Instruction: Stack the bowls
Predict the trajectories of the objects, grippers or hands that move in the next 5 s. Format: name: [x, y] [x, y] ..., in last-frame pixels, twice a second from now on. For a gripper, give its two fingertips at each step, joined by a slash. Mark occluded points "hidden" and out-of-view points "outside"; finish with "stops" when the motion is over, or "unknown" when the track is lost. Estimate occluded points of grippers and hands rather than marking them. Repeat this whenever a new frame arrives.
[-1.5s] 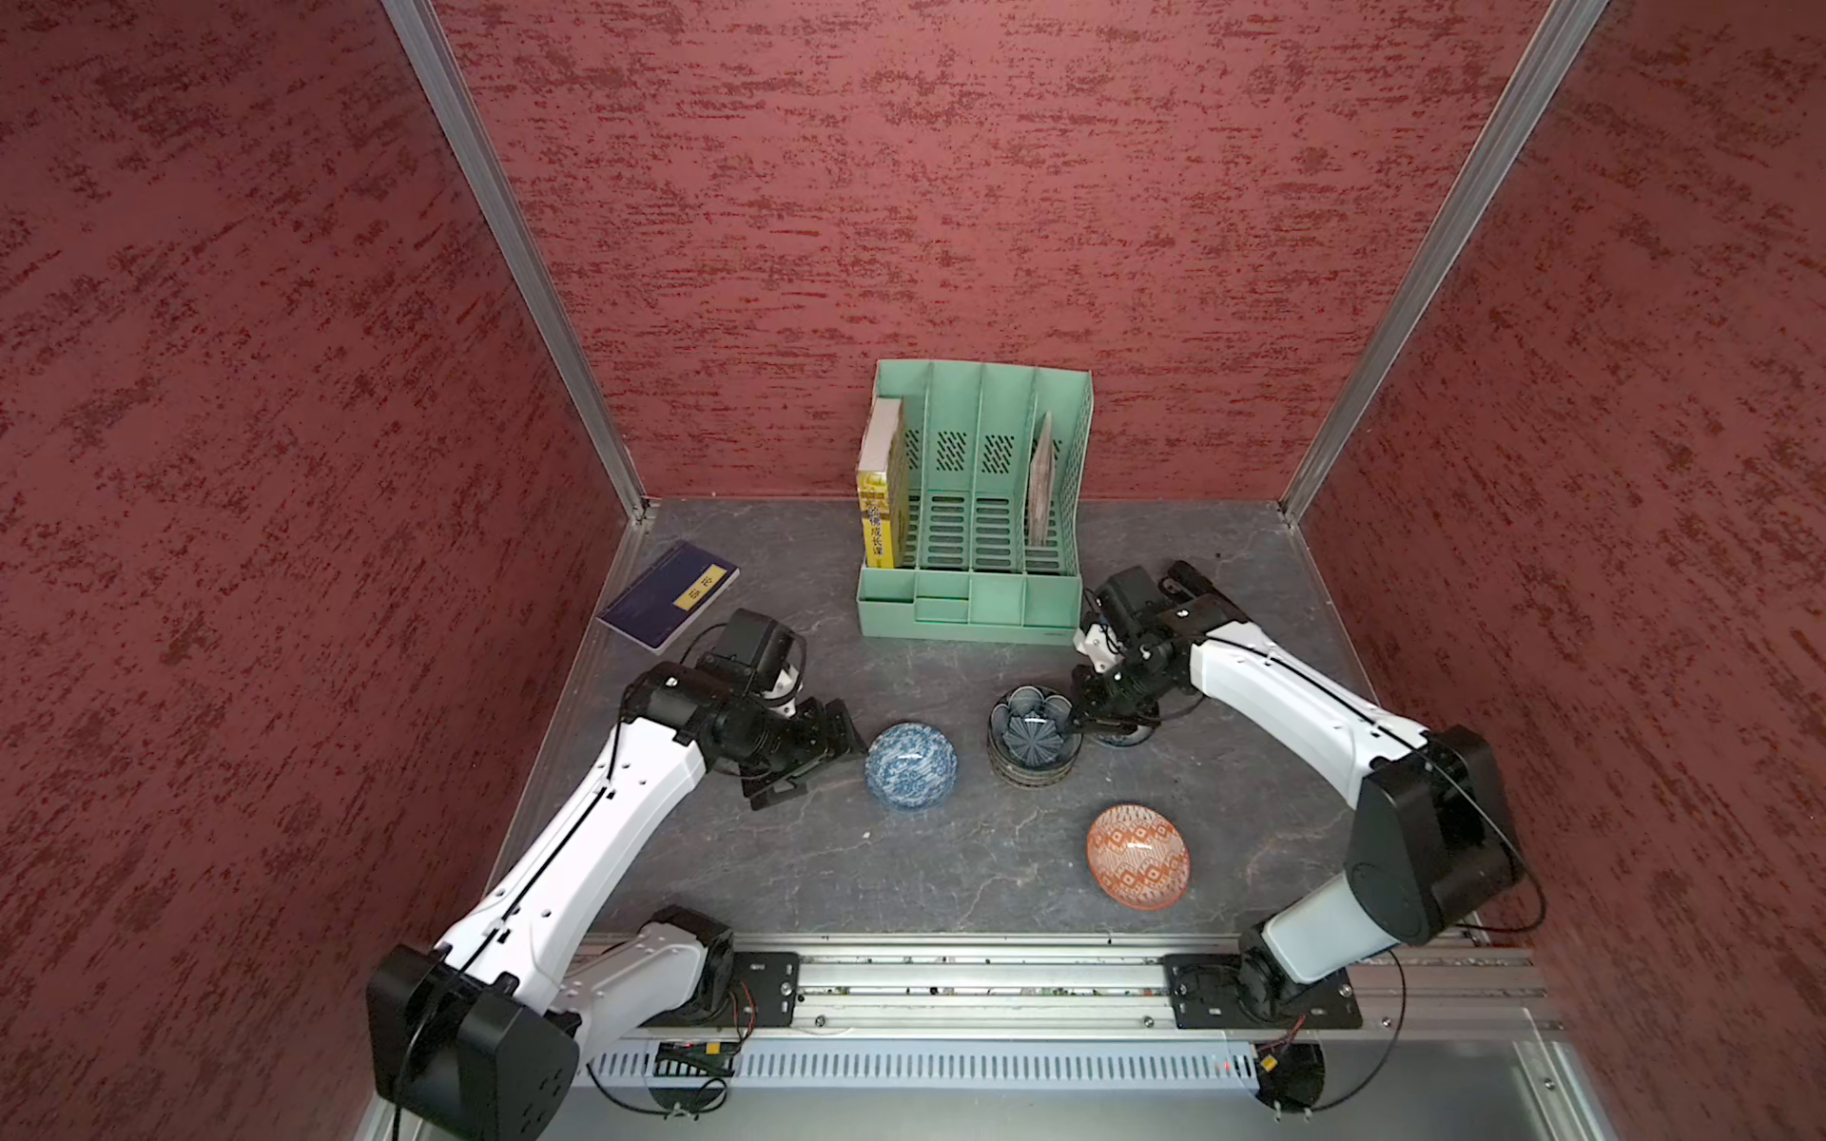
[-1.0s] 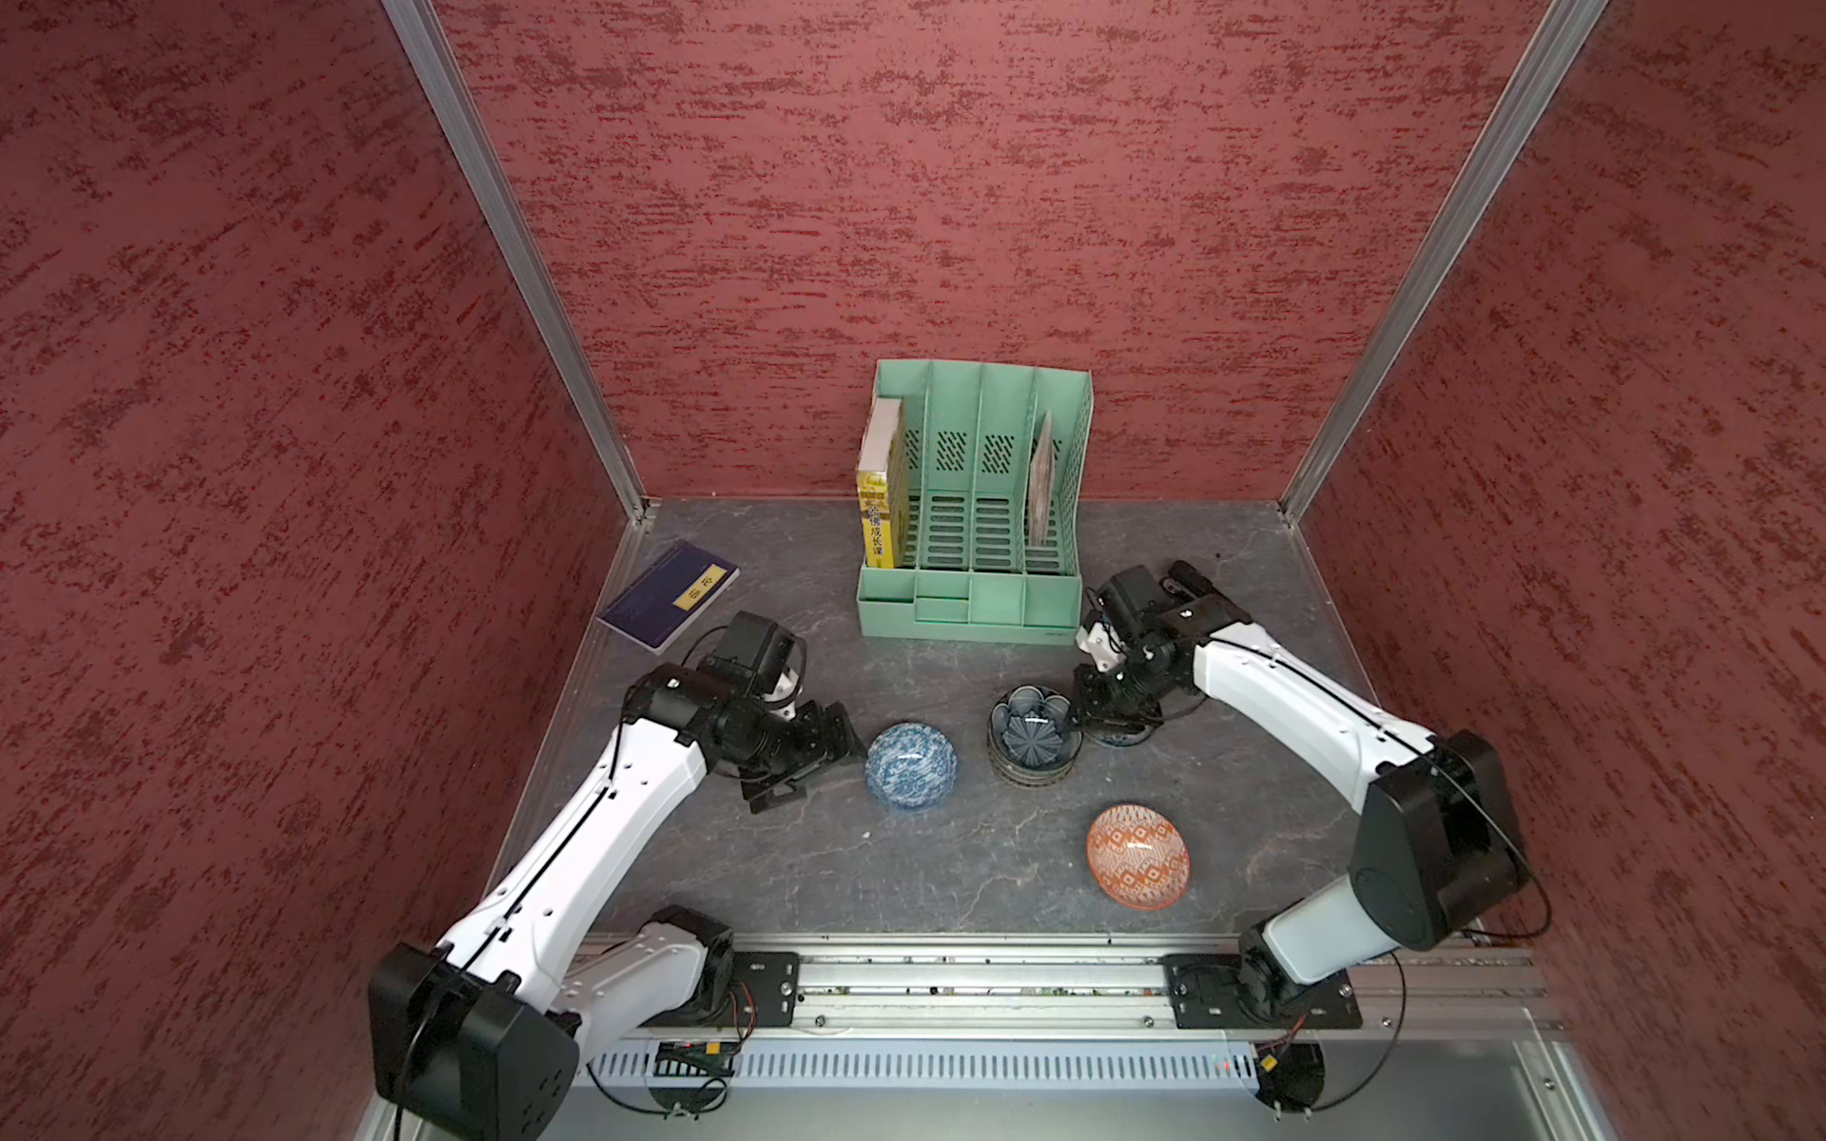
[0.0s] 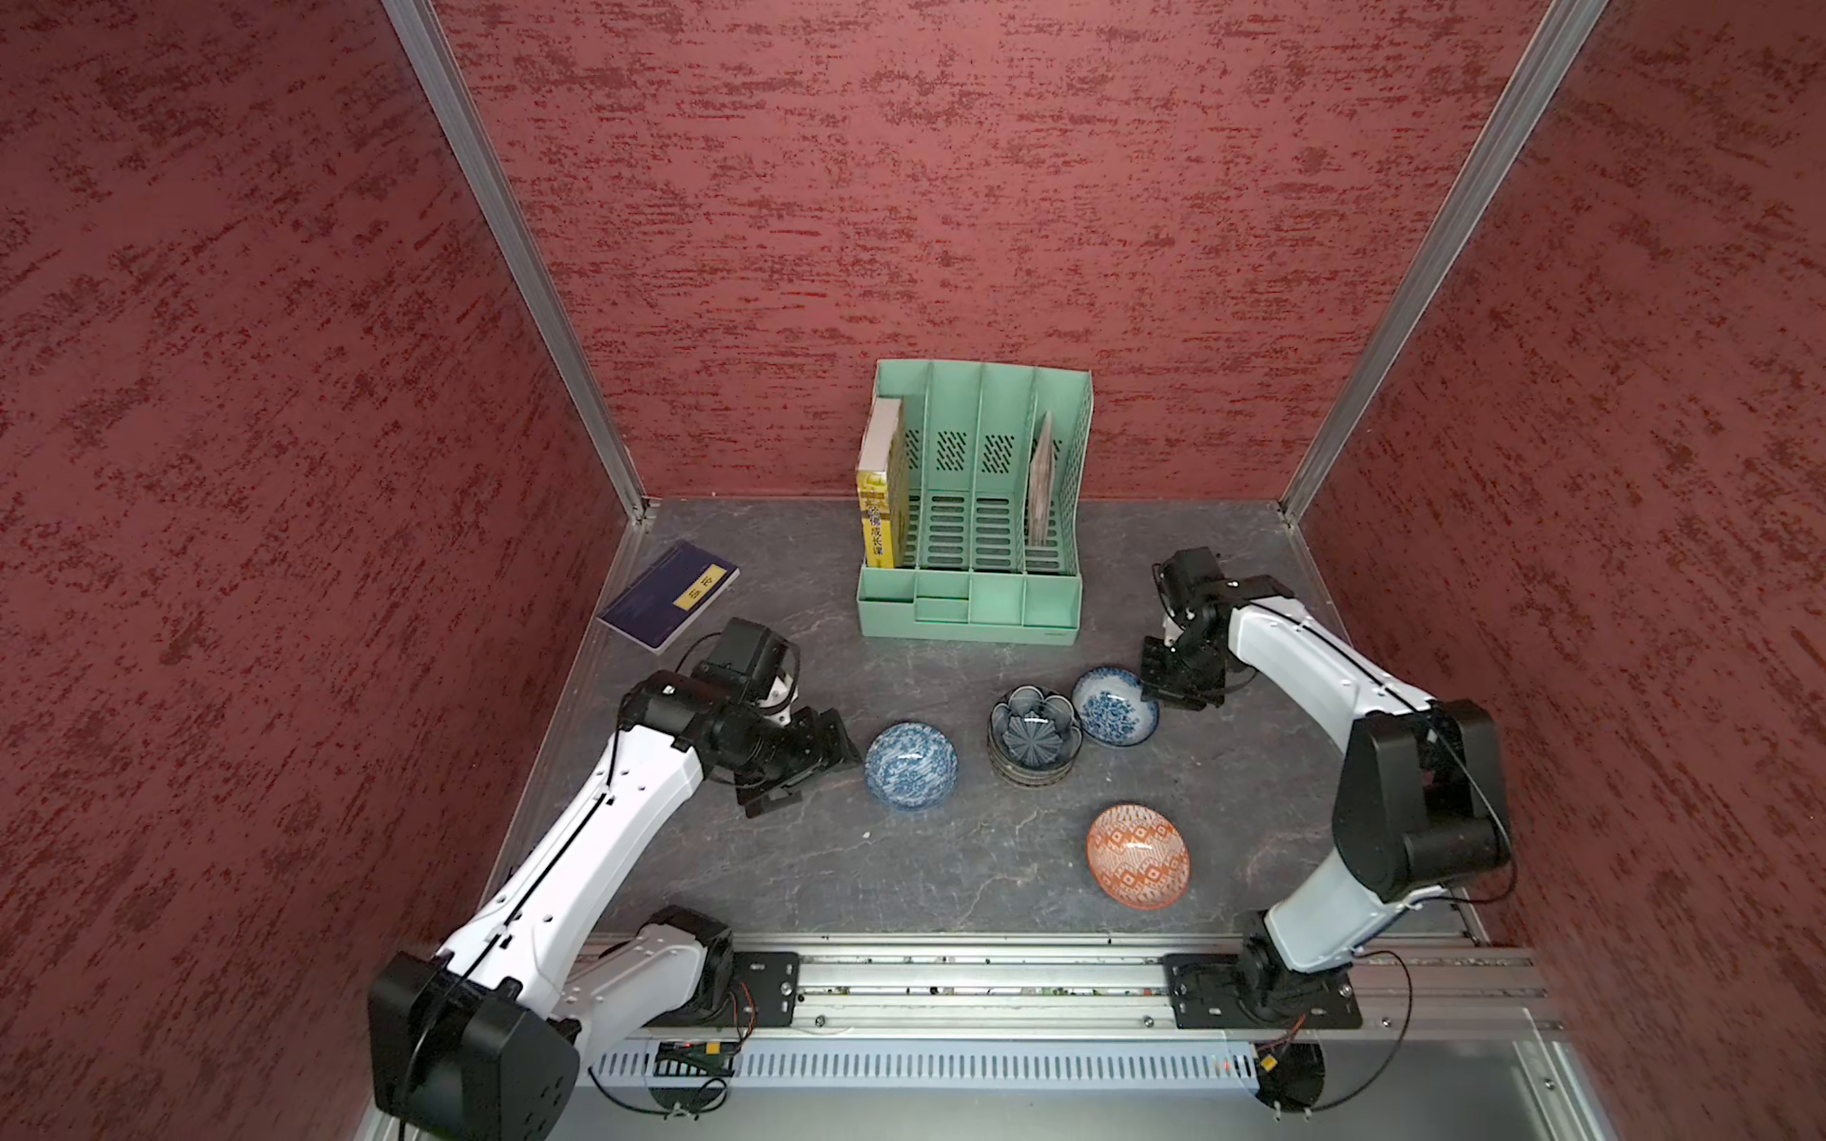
white bowl with blue floral pattern: [1116, 705] [1115, 703] [1114, 701] [1113, 699] [1110, 636] [1027, 670] [970, 707] [966, 714] [960, 720] [943, 731] [920, 747]
robot's left gripper: [802, 794]/[859, 762] [803, 791]/[859, 760] [803, 790]/[857, 759] [803, 789]/[856, 759] [823, 740]/[870, 710] [869, 689]/[910, 667] [898, 706]/[925, 697] [901, 718]/[920, 713] [909, 723]/[918, 721] [900, 728]/[903, 728] [871, 754]/[874, 753]
robot's right gripper: [1146, 696]/[1166, 702] [1148, 708]/[1160, 712] [1147, 715]/[1155, 717] [1152, 710]/[1156, 711] [1150, 650]/[1154, 652] [1070, 676]/[1074, 677] [1014, 704]/[1018, 704] [1009, 712]/[1013, 712] [1005, 715]/[1009, 715] [981, 711]/[1026, 708] [1032, 660]/[1080, 661]

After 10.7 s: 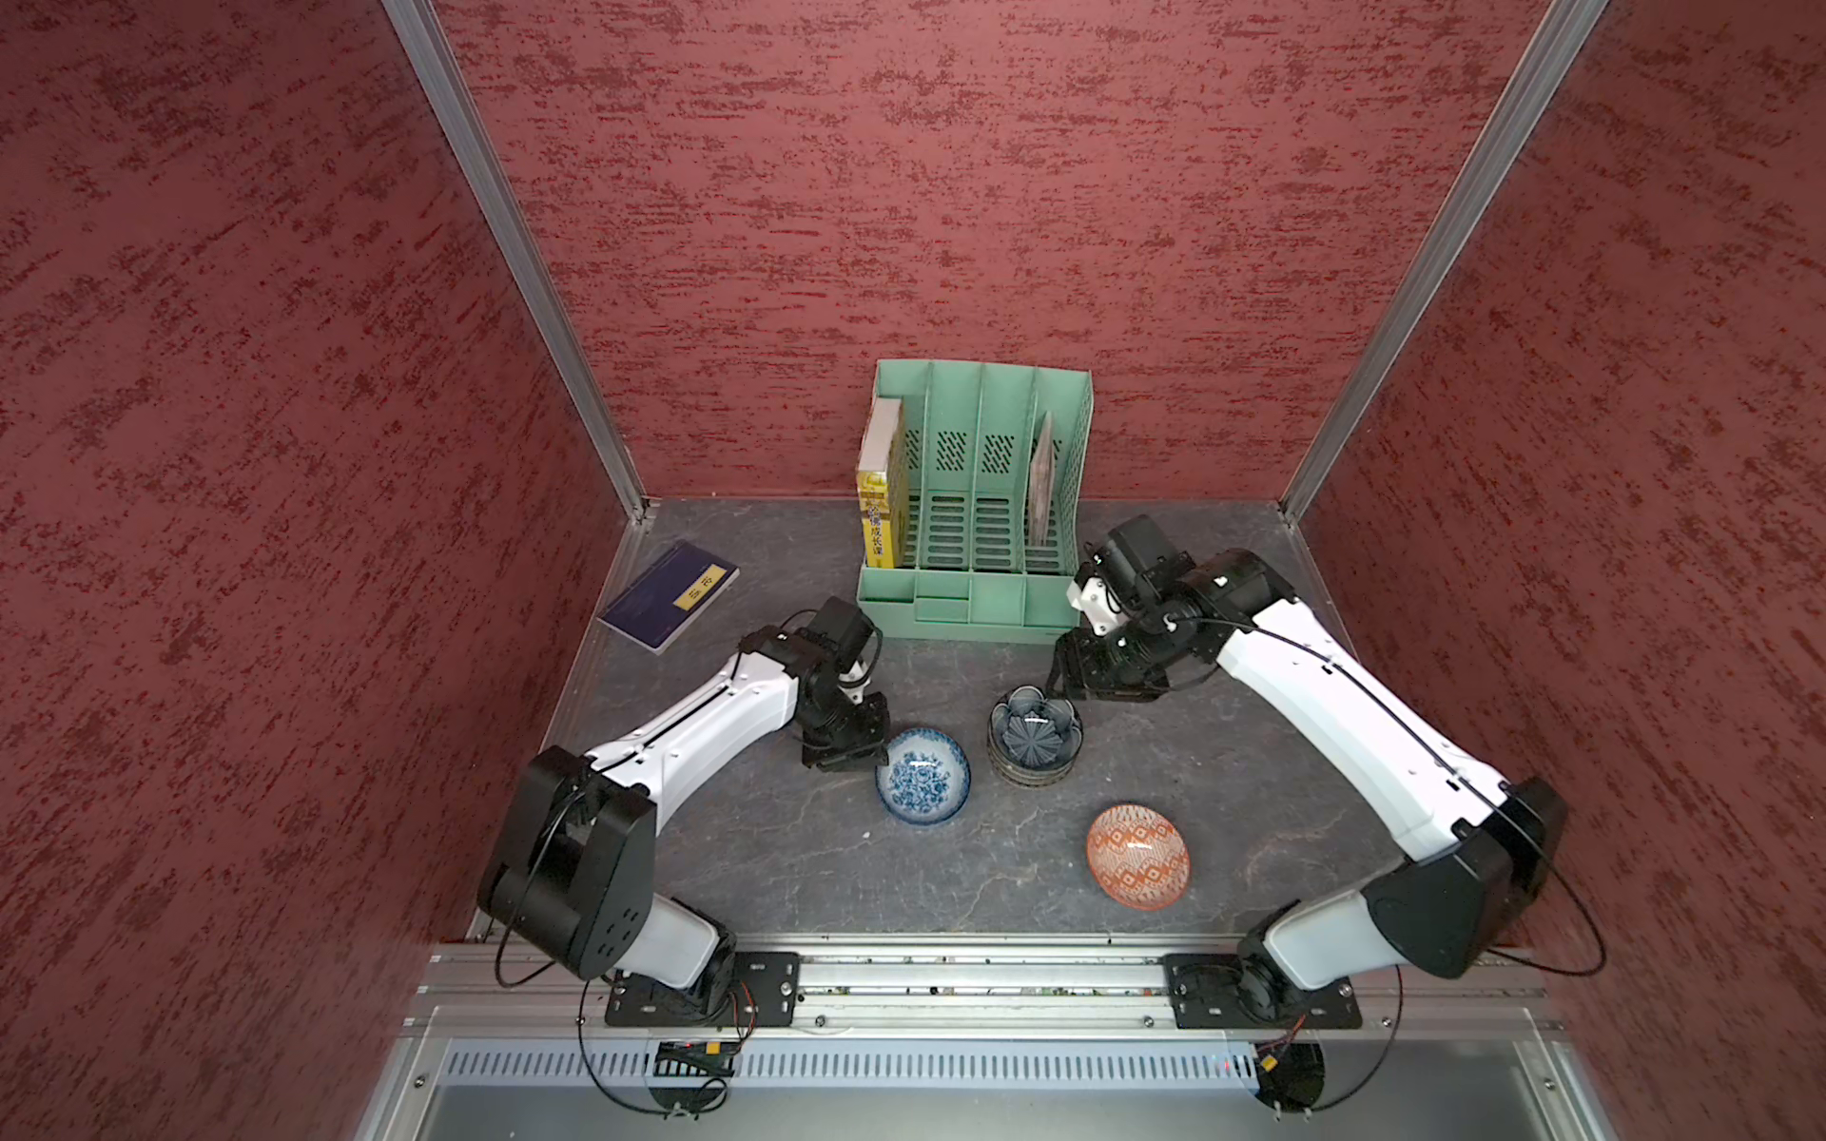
robot's right gripper: [1050, 691]/[1092, 693] [1050, 693]/[1092, 694] [1050, 693]/[1092, 694] [1050, 693]/[1092, 694] [1050, 693]/[1092, 694] [1050, 694]/[1092, 696] [1053, 694]/[1097, 695] [1143, 768]/[1184, 773] [1177, 852]/[1213, 862] [1174, 861]/[1196, 869] [1171, 855]/[1184, 860]

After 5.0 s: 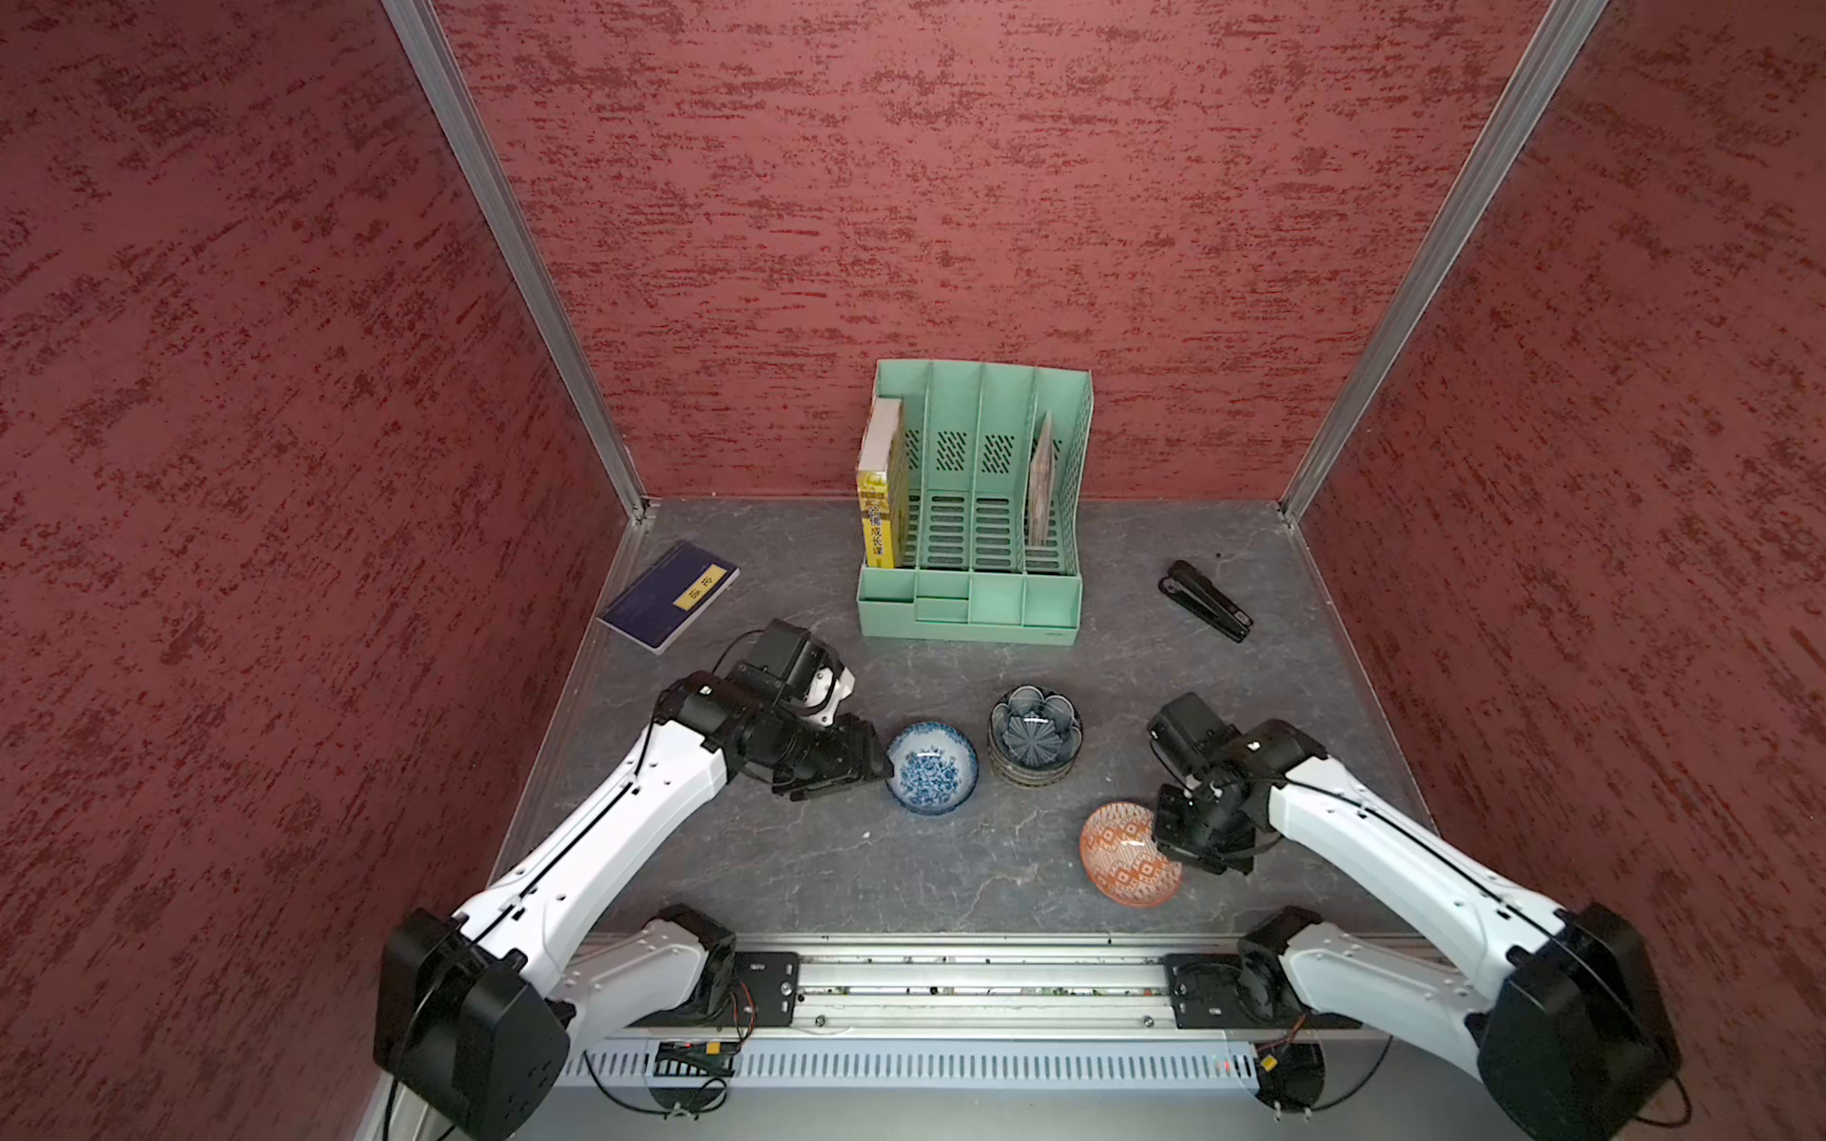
orange patterned bowl: [1130, 853] [1124, 842] [1121, 814] [1127, 773] [1036, 750] [936, 739] [931, 741] [925, 739] [928, 746] [932, 754] [933, 760]
robot's left gripper: [852, 783]/[892, 773] [851, 783]/[892, 773] [850, 783]/[890, 773] [855, 761]/[896, 750] [870, 723]/[909, 712] [883, 734]/[912, 728] [864, 751]/[892, 746] [881, 750]/[885, 749] [879, 758]/[882, 757] stops
robot's right gripper: [1171, 855]/[1184, 860] [1167, 852]/[1176, 855] [1176, 845]/[1180, 847] [1177, 786]/[1182, 788] [1087, 752]/[1091, 752] [983, 731]/[987, 731] [977, 732]/[981, 732] [974, 731]/[978, 731] [966, 716]/[1012, 713] [1000, 706]/[1045, 704] [1001, 710]/[1046, 709]

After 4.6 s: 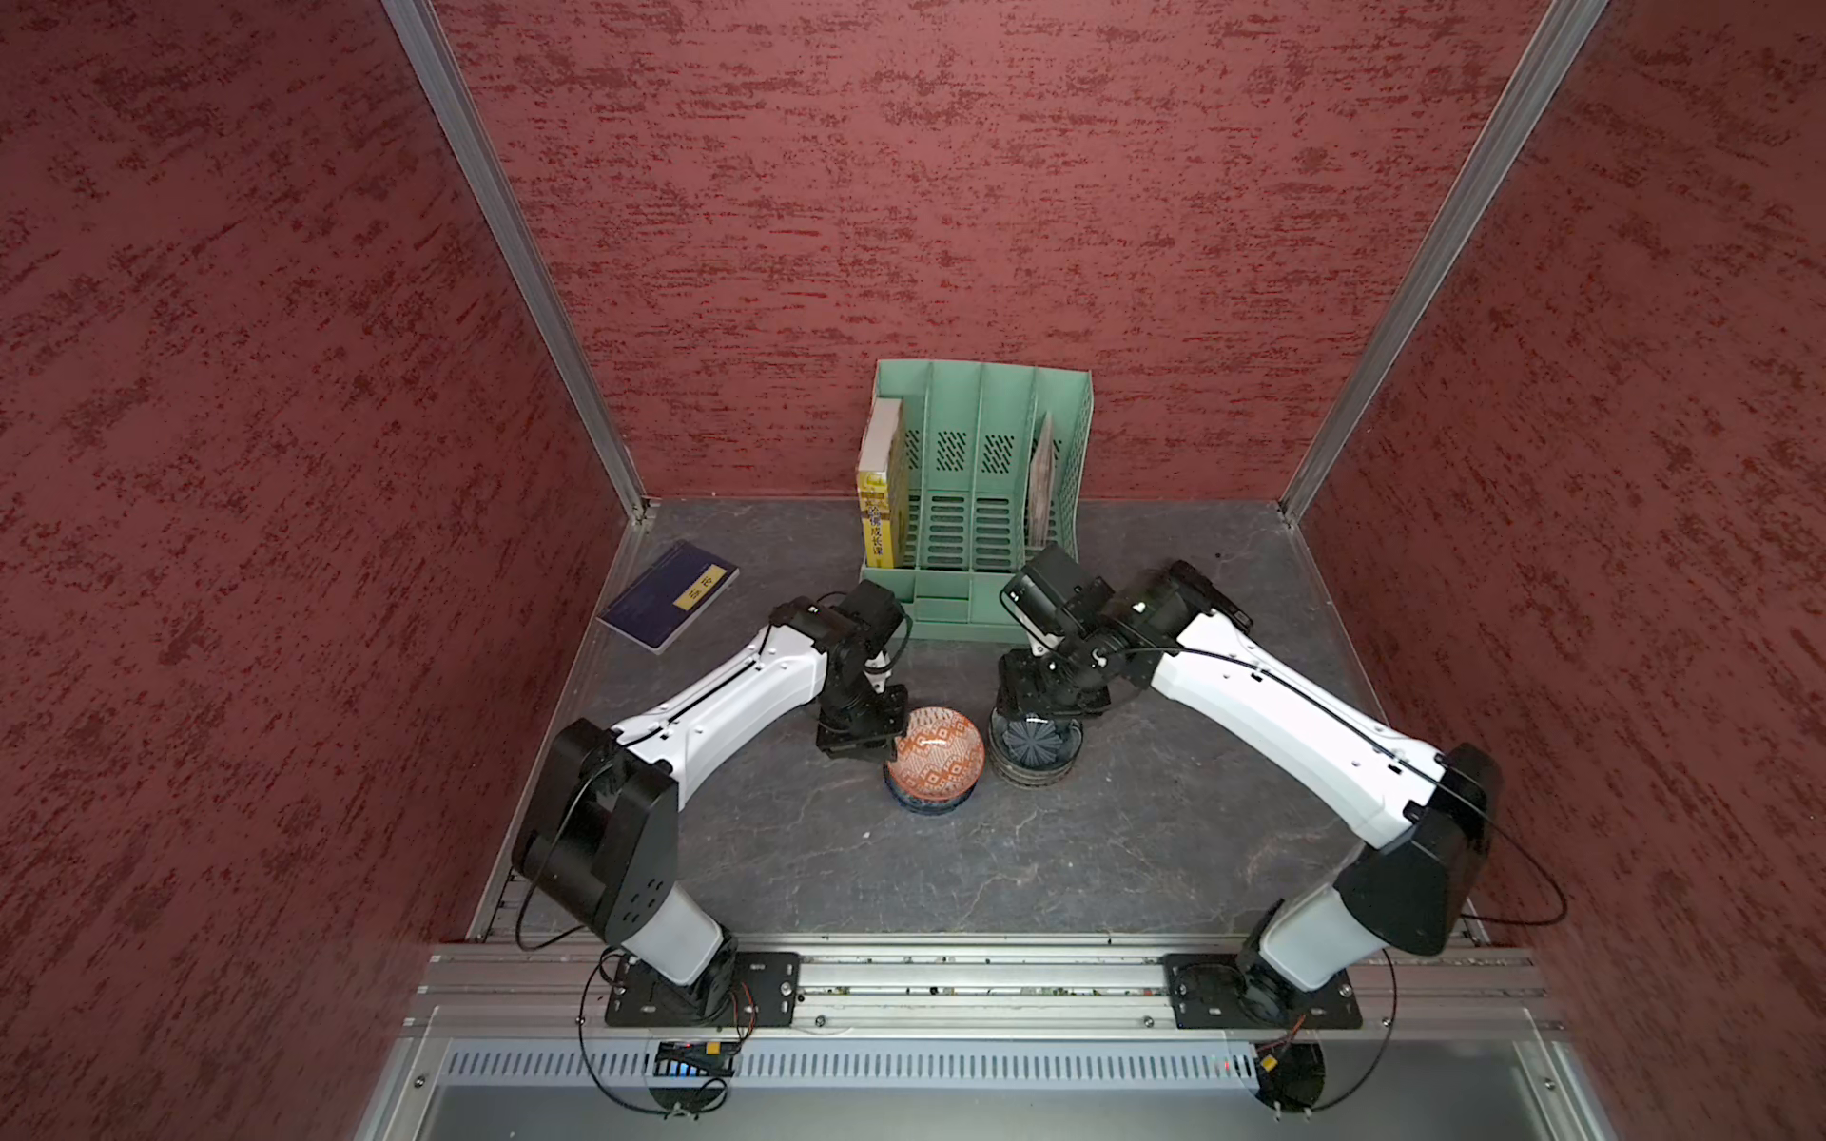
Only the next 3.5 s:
robot's left gripper: [891, 758]/[894, 758] [888, 768]/[891, 768] [850, 757]/[913, 745] [694, 703]/[763, 676] [691, 662]/[756, 646] [714, 641]/[779, 636] stops
robot's right gripper: [1001, 708]/[1046, 706] [1002, 713]/[1046, 712] [1010, 702]/[1063, 700] [1197, 662]/[1278, 679] [1205, 656]/[1279, 672] [1207, 637]/[1281, 652] [1206, 638]/[1280, 651] [1172, 653]/[1240, 660]

